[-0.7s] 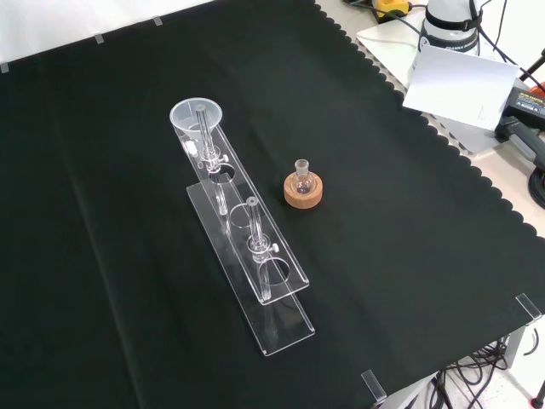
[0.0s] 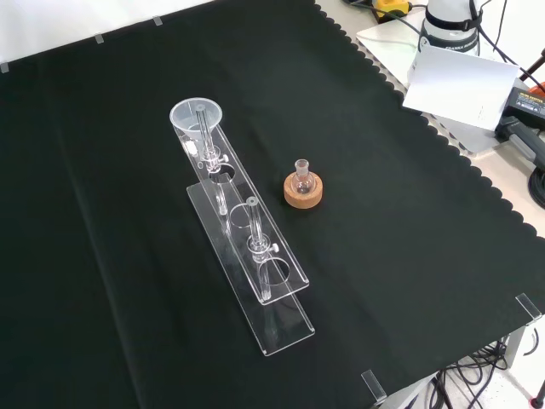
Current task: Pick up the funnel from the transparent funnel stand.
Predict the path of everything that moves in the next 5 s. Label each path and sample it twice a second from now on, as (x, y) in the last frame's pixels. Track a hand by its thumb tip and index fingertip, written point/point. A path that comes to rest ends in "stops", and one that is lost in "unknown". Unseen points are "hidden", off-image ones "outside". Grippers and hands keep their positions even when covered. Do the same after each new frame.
white five-fingered robot hand: outside outside outside outside outside (199, 65)/(132, 54) (213, 82)/(136, 74) (225, 98)/(140, 91) (229, 105)/(145, 101) (234, 112)/(149, 111) (238, 119)/(154, 121)

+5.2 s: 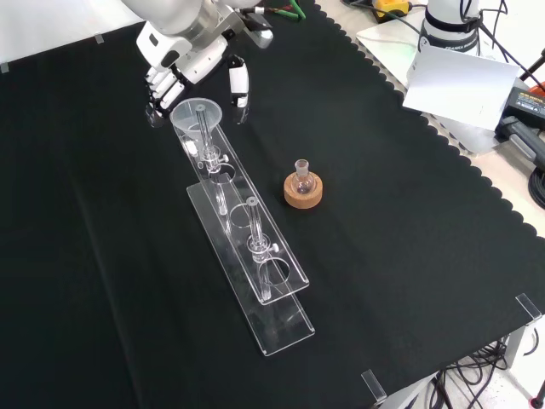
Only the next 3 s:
translucent plastic funnel: (197, 122) (197, 122) (197, 122) (196, 121) (198, 119) (198, 99) (209, 73)
white five-fingered robot hand: (239, 122)/(156, 124) (236, 124)/(156, 128) (231, 127)/(152, 130) (228, 128)/(155, 129) (228, 127)/(161, 124) (228, 109)/(160, 101) (239, 86)/(169, 75)

